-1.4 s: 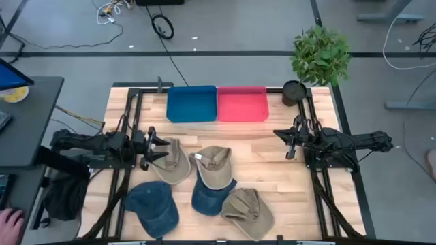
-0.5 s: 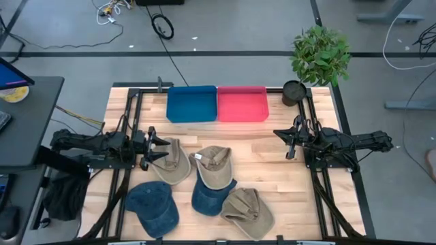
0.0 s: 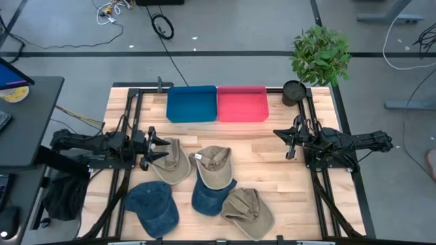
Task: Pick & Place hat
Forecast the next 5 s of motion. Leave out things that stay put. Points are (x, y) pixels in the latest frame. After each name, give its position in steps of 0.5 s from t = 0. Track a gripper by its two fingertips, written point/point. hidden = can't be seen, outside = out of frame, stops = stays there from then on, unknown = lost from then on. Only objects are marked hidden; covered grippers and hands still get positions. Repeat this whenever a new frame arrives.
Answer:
robot's right gripper: (273, 132)/(273, 131) (273, 132)/(273, 131) (273, 132)/(273, 131) (274, 131)/(274, 130) (284, 118)/(284, 118) (294, 107)/(294, 107) (302, 93)/(302, 93) (320, 67)/(320, 67) (317, 57)/(317, 57) (305, 66)/(305, 65) (270, 88)/(270, 87)

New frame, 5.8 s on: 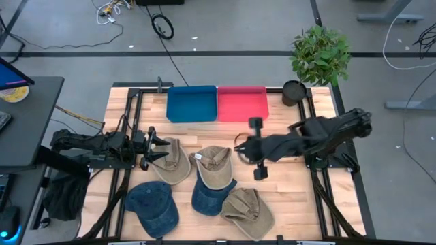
tan cap with white tag: (213, 166) (213, 166) (213, 166) (213, 166) (213, 166) (215, 161) (221, 134) (226, 113) (231, 103) (235, 98) (238, 97)
robot's right gripper: (236, 151)/(235, 149) (228, 166)/(224, 158) (232, 178)/(223, 170) (237, 180)/(228, 174) (233, 173)/(226, 168) (228, 171)/(228, 170) (229, 138)/(229, 138) (229, 112)/(229, 112) (236, 103)/(236, 103) (241, 97)/(241, 97) (240, 97)/(240, 97)

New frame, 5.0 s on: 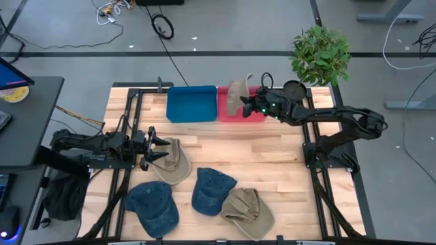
tan cap with white tag: (238, 97) (232, 97) (235, 99) (238, 100) (241, 101) (243, 102) stops
robot's right gripper: (240, 97)/(240, 97) (235, 99)/(235, 99) (237, 103)/(238, 103) (241, 108)/(246, 106) (256, 103)/(264, 100) (252, 95)/(259, 94) (250, 87)/(250, 87) (240, 80)/(240, 80) (240, 99)/(240, 99) (240, 93)/(240, 93) (247, 108)/(247, 108)

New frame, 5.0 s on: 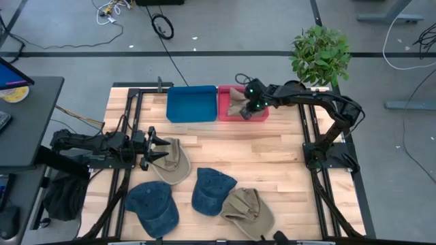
tan cap: (248, 213) (248, 213) (248, 213) (248, 213) (248, 213) (248, 213) (248, 213) (248, 213) (249, 213) (251, 212) (252, 203)
robot's right gripper: (247, 108)/(247, 108) (248, 106)/(248, 106) (236, 100)/(236, 100) (235, 123)/(235, 123) (244, 155)/(244, 155) (266, 186)/(266, 186) (267, 199)/(268, 196) (267, 204)/(271, 198) (262, 208)/(266, 203) (264, 211)/(264, 211) (269, 199)/(269, 199)

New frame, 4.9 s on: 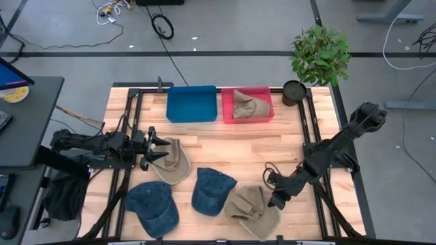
tan cap: (253, 211) (249, 172) (246, 133) (246, 112) (247, 101) (249, 91) (247, 92) (244, 96) (241, 99) (243, 106) (244, 108)
robot's right gripper: (269, 206)/(269, 206) (270, 168)/(270, 167) (265, 138)/(266, 138) (268, 100)/(268, 99) (268, 87)/(269, 86) (258, 85)/(258, 85) (259, 91)/(259, 91) (255, 94)/(255, 93) (249, 103)/(251, 99) (254, 112)/(259, 102) (249, 122)/(253, 114)

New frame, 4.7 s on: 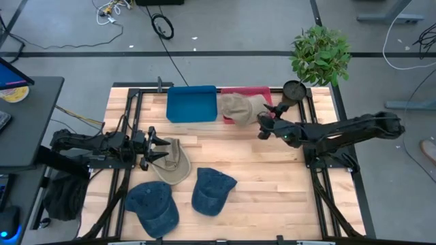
robot's right gripper: (258, 114)/(264, 105) (252, 125)/(253, 121) (247, 123)/(247, 123) (250, 107)/(250, 107) (247, 106)/(247, 106) (244, 104)/(244, 104) (252, 118)/(252, 118) (246, 117)/(246, 117) (245, 113)/(245, 113) (247, 122)/(247, 122) (249, 115)/(249, 115)

